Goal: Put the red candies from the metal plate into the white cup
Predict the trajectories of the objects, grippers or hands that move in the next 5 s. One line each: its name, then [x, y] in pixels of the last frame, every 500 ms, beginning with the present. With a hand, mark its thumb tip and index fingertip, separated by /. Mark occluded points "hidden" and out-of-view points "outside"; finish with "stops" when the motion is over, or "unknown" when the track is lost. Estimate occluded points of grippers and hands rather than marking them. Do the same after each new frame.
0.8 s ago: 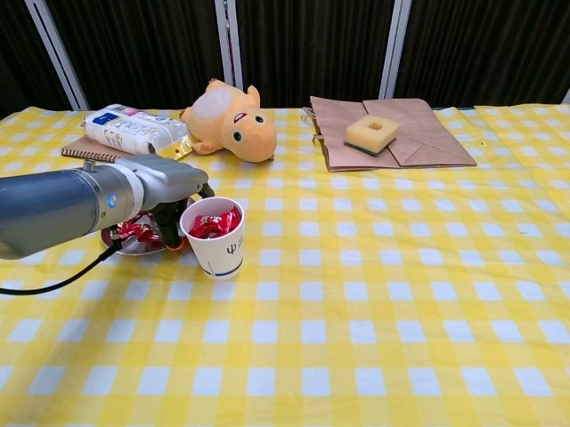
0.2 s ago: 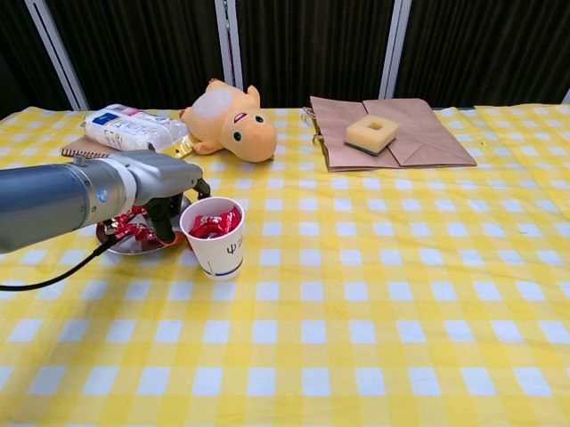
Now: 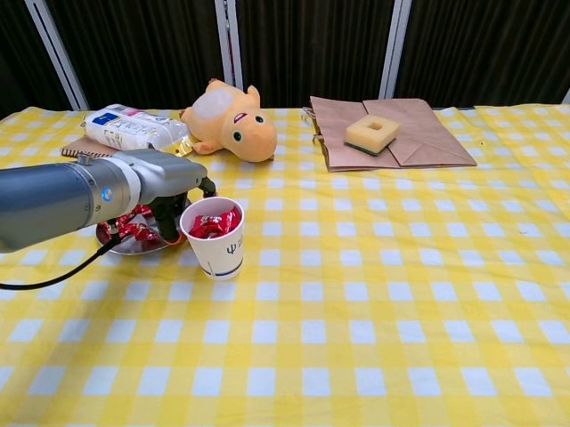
red wrapped candy: hidden hidden [200, 243] [200, 243] hidden hidden hidden [199, 201] [208, 176] [217, 197] [218, 218]
robot hand: [191, 237]/[209, 221] [194, 241]/[212, 226] [200, 243]/[215, 229] [204, 243]/[216, 231] [200, 243]/[213, 232] [196, 238]/[209, 229] [194, 228]/[206, 217] [192, 205]/[204, 194] [201, 178]/[214, 168] [208, 199]/[224, 189] [206, 225]/[225, 210]

